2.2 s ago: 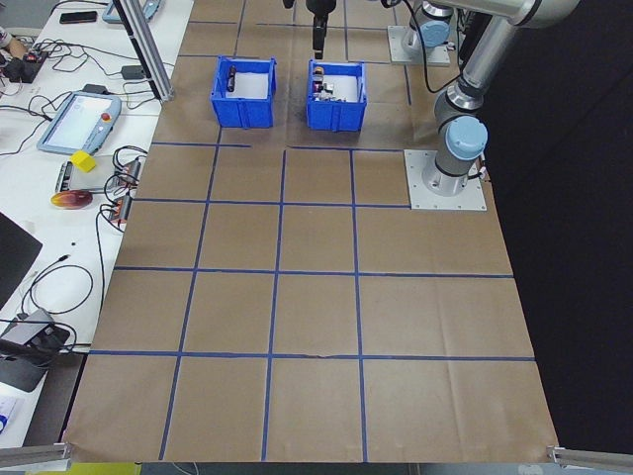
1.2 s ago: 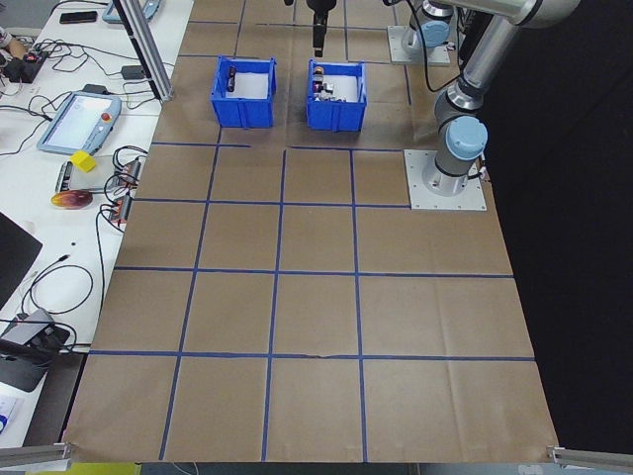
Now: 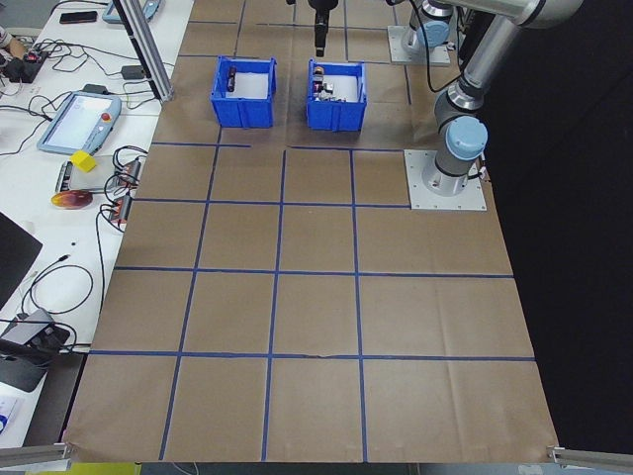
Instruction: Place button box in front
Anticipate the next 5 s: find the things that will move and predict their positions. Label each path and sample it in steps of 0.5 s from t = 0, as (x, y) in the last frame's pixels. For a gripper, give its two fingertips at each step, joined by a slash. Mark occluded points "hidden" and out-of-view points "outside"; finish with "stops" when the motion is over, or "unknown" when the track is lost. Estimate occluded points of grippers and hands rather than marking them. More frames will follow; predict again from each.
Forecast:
blue bin with one dark part: (243, 92) (243, 92) (243, 92) (243, 92) (243, 92) (243, 92) (243, 92) (242, 88) (238, 76) (235, 65) (238, 38)
left gripper: outside outside outside outside outside (246, 61)/(274, 64) (254, 74)/(280, 77) (258, 80)/(280, 82) (256, 71)/(271, 73) (254, 62)/(262, 64) outside
right gripper: (320, 33)/(319, 56) (339, 39)/(350, 60) (357, 45)/(379, 64) (359, 55)/(383, 69) (360, 65)/(387, 74) (362, 75)/(391, 79) (357, 78)/(384, 82) (354, 81)/(378, 84) (352, 82)/(374, 85) (350, 83)/(369, 86) (347, 80)/(361, 82)

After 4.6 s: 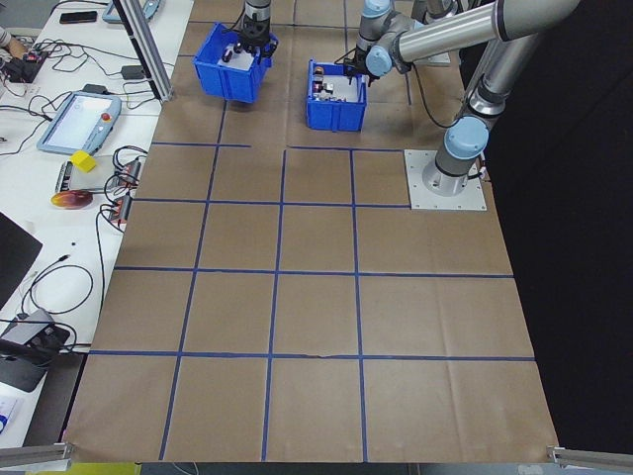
blue bin with several buttons: (336, 96) (330, 94) (323, 93) (294, 90) (265, 88) (236, 85) (240, 84) (244, 84) stops
blue bin with one dark part: (234, 63) (239, 35) (244, 8) (259, 5) (274, 3) (288, 0) hidden hidden hidden hidden hidden
right gripper: (350, 83)/(369, 86) (347, 79)/(360, 81) (342, 75)/(349, 77) (314, 72)/(321, 74) (286, 70)/(293, 72) (259, 67)/(266, 69) (259, 64)/(273, 69) (258, 61)/(279, 68) (263, 57)/(287, 68) (284, 54)/(300, 70) (304, 50)/(312, 73)

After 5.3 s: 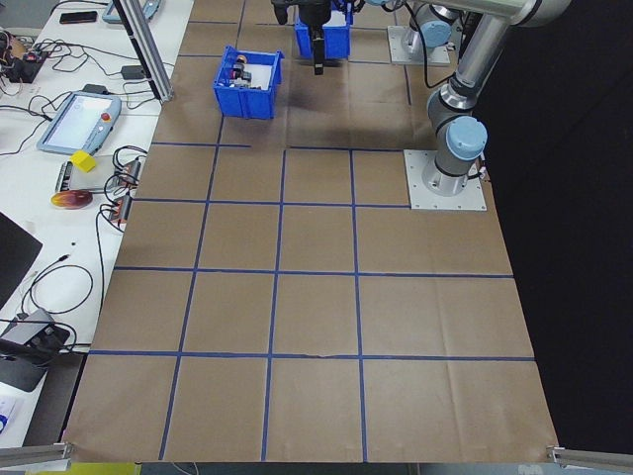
blue bin with one dark part: (323, 27) (328, 42) (333, 57) (338, 69) (342, 76) stops
left gripper: (345, 14)/(352, 15) (350, 30)/(357, 31) (356, 46)/(362, 47) (360, 58)/(367, 59) (359, 64)/(370, 65) (352, 63)/(373, 65) (347, 44)/(371, 47) (344, 29)/(369, 32) outside outside outside
right gripper: (315, 48)/(318, 74) (326, 52)/(331, 78) (337, 56)/(343, 82) (342, 56)/(349, 83) (342, 55)/(349, 82) (343, 55)/(350, 82) (344, 55)/(350, 82) (345, 55)/(351, 82) stops

